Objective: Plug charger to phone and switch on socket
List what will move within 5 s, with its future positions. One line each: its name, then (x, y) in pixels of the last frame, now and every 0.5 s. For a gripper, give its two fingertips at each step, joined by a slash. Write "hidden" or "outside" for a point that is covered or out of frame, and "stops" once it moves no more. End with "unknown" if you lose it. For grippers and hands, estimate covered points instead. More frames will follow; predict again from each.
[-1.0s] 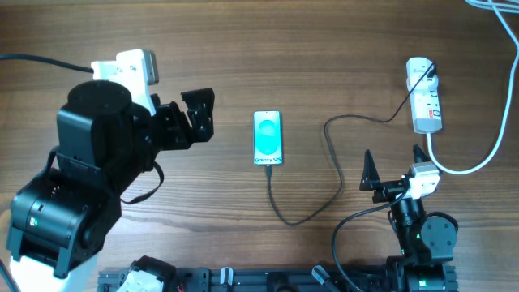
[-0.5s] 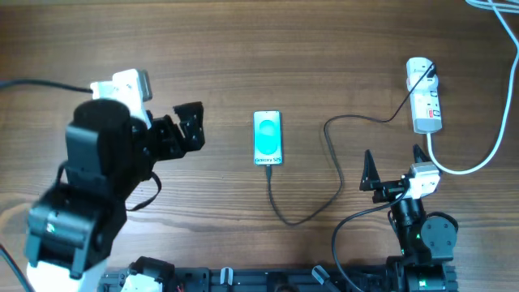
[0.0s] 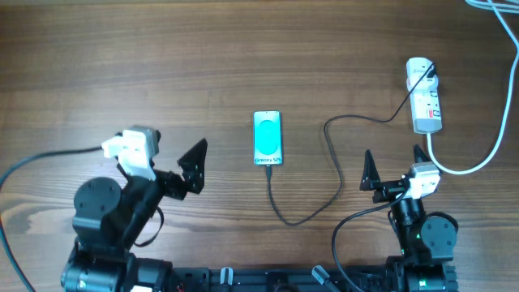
robot's left gripper: (160, 133)/(204, 141) (157, 146)/(200, 154) (148, 152)/(192, 158) (149, 147)/(192, 156) (146, 143)/(190, 152) (139, 143)/(181, 148) (145, 153)/(187, 156) (135, 155)/(179, 155) stops

